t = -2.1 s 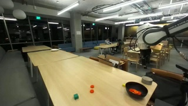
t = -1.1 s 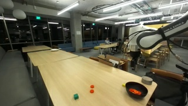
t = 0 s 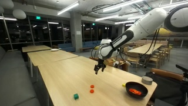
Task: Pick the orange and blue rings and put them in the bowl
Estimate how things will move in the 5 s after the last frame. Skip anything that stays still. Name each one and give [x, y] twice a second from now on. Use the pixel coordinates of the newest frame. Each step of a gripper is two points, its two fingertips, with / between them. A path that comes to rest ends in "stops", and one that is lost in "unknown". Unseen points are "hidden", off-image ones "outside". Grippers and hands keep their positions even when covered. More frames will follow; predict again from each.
orange ring: [92, 87] [92, 87] [92, 87] [92, 87] [92, 87] [92, 87] [92, 87] [92, 87] [93, 86] [97, 85] [107, 80]
gripper: [103, 71]/[97, 74] [98, 76]/[93, 79] [96, 81]/[91, 84] [96, 84]/[91, 87] [96, 85]/[90, 89] [96, 85]/[90, 89] [95, 85]/[90, 89] [95, 85]/[89, 88] [93, 86]/[90, 87] [99, 84]/[96, 86] [108, 79]/[105, 82]

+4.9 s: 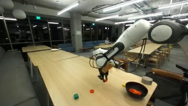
orange ring: [105, 80] [114, 80] [125, 79] [130, 83] [131, 90] stops
orange ring: [92, 91] [92, 91] [92, 91] [92, 91] [92, 91] [92, 91] [92, 91] [92, 91] [92, 91] [93, 91] [97, 88]
gripper: [107, 80]/[104, 82] [115, 79]/[113, 81] [125, 78]/[123, 81] [134, 80]/[132, 82] [132, 80]/[130, 85] [115, 82]/[113, 89] [103, 82]/[99, 89] [99, 86]/[95, 92] [95, 87]/[91, 93] [94, 88]/[90, 94] [93, 89]/[90, 93]

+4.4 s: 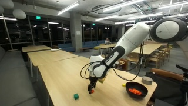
orange ring: [131, 90] [131, 90] [131, 90] [131, 90] [131, 90] [132, 91] [134, 91] [133, 91] [130, 90] [125, 90] [120, 90]
orange ring: [92, 91] [96, 89] [100, 86] [107, 83] [120, 82] [129, 83] [134, 84] [136, 88] [133, 90] [128, 90] [123, 90]
black bowl: [137, 90] [137, 90] [137, 90] [137, 90] [137, 90] [138, 91] [140, 91] [139, 91] [136, 91] [131, 90] [126, 90]
gripper: [94, 88]/[90, 94] [93, 89]/[90, 93] [94, 89]/[93, 92] [107, 81]/[106, 84] [122, 80]/[120, 83] [130, 82]/[128, 85] [135, 83]/[133, 86] [136, 85]/[133, 88] [132, 84]/[127, 89] [127, 83]/[122, 88] [118, 75]/[115, 81]

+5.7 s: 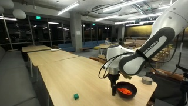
gripper: [112, 86]/[114, 95] [109, 94]/[115, 103] [110, 101]/outside [112, 105]/outside outside outside outside outside outside outside outside

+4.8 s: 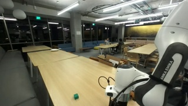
blue ring: hidden [116, 103] [119, 80] [122, 82] [124, 85] hidden hidden hidden hidden hidden hidden
gripper: outside [114, 101]/outside [118, 79]/[120, 83] [123, 77]/[125, 80] [124, 78]/[126, 81] [122, 79]/[127, 85] [122, 91]/[131, 99] [118, 97]/outside [117, 102]/outside [119, 103]/outside [120, 104]/outside

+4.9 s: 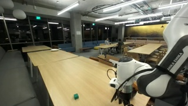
gripper: [120, 104]/outside outside outside outside outside outside outside outside outside stops

